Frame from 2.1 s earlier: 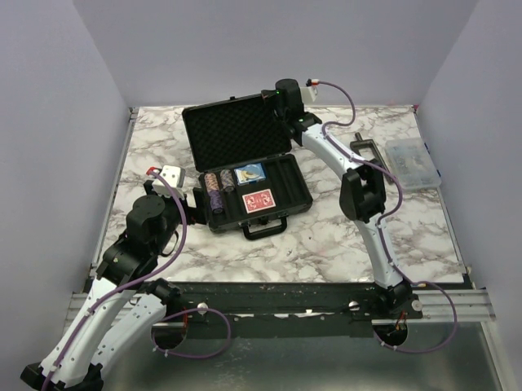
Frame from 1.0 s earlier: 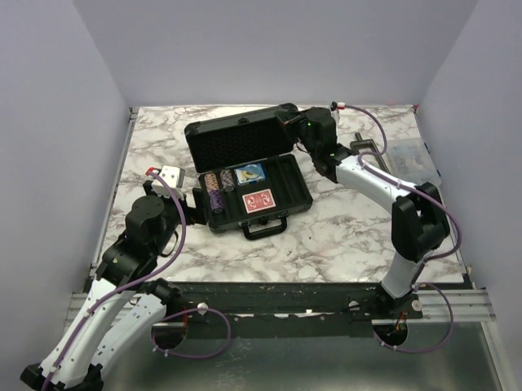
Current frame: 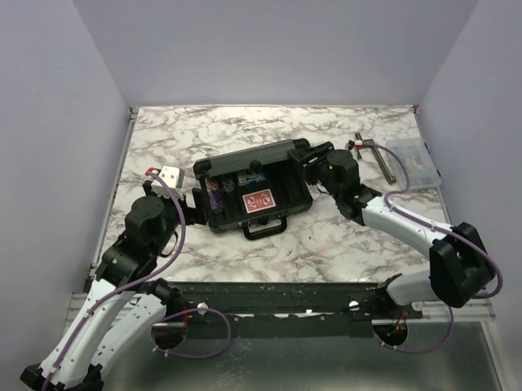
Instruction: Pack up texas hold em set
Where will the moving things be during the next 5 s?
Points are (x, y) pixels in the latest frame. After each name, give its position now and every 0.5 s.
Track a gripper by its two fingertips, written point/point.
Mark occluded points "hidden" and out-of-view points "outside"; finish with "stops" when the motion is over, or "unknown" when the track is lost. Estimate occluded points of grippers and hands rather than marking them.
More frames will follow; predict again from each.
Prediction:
robot's left gripper: (178, 191)/(208, 196) (178, 191)/(208, 196) (184, 192)/(212, 198) (212, 201)/(228, 208) (223, 202)/(237, 208) (219, 199)/(240, 207) (236, 242)/(253, 243) (251, 232)/(265, 233) (256, 230)/(270, 230) (240, 235)/(255, 235) (236, 234)/(249, 234)
robot's right gripper: (292, 151)/(297, 162) (318, 181)/(328, 197) (297, 167)/(309, 174) (261, 184)/(271, 186) (251, 181)/(259, 182) (261, 183)/(276, 183) (294, 206)/(311, 207) (289, 217)/(303, 218) (283, 216)/(296, 217) (277, 216)/(281, 216) (277, 205)/(277, 205)

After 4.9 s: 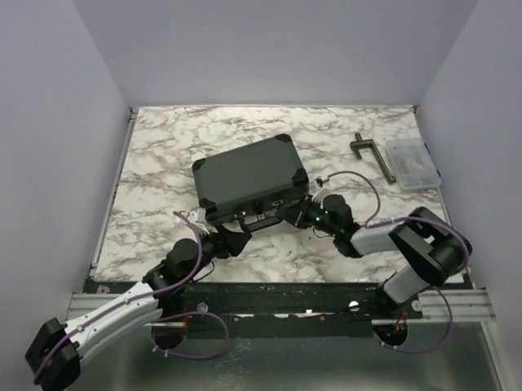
robot's left gripper: (237, 234)/(250, 234) (234, 237)/(248, 237) (232, 230)/(248, 231) (231, 219)/(250, 221) (232, 228)/(249, 230) (236, 238)/(250, 241) (237, 242)/(249, 244) (224, 198)/(239, 198) (228, 201)/(237, 201) (229, 205)/(238, 204) (227, 212)/(239, 211)
robot's right gripper: (278, 212)/(278, 213) (283, 208)/(283, 208) (283, 212)/(293, 216) (284, 216)/(295, 218) (276, 217)/(286, 216) (269, 214)/(274, 212) (265, 210)/(269, 208) (271, 219)/(277, 219) (276, 224)/(284, 223) (260, 215)/(268, 212) (251, 215)/(262, 210)

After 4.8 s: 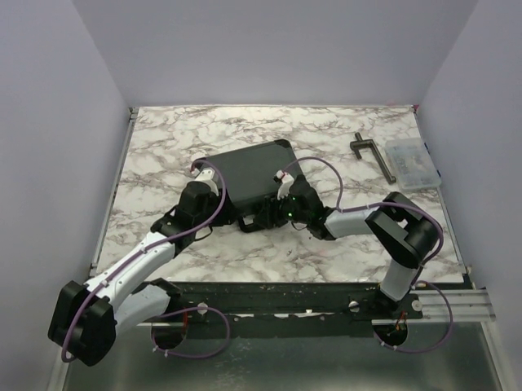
black poker case: (250, 182) (247, 178) (248, 178) (257, 185) (261, 188) (262, 189) (261, 179) (260, 173) stops
robot's left gripper: (227, 211)/(238, 210) (224, 209)/(237, 209) (221, 210)/(234, 210) (220, 211)/(234, 212) (227, 212)/(237, 212) (227, 228)/(236, 227) (227, 225)/(236, 224) (225, 218)/(237, 218) (210, 208)/(230, 214) (203, 210)/(227, 218) (203, 211)/(226, 219)
robot's right gripper: (254, 219)/(263, 215) (250, 212)/(260, 207) (249, 205)/(255, 203) (263, 217)/(269, 215) (264, 215)/(280, 210) (267, 206)/(279, 204) (279, 198)/(290, 198) (279, 192)/(296, 191) (279, 175)/(304, 171) (281, 175)/(306, 171) (283, 171)/(307, 169)

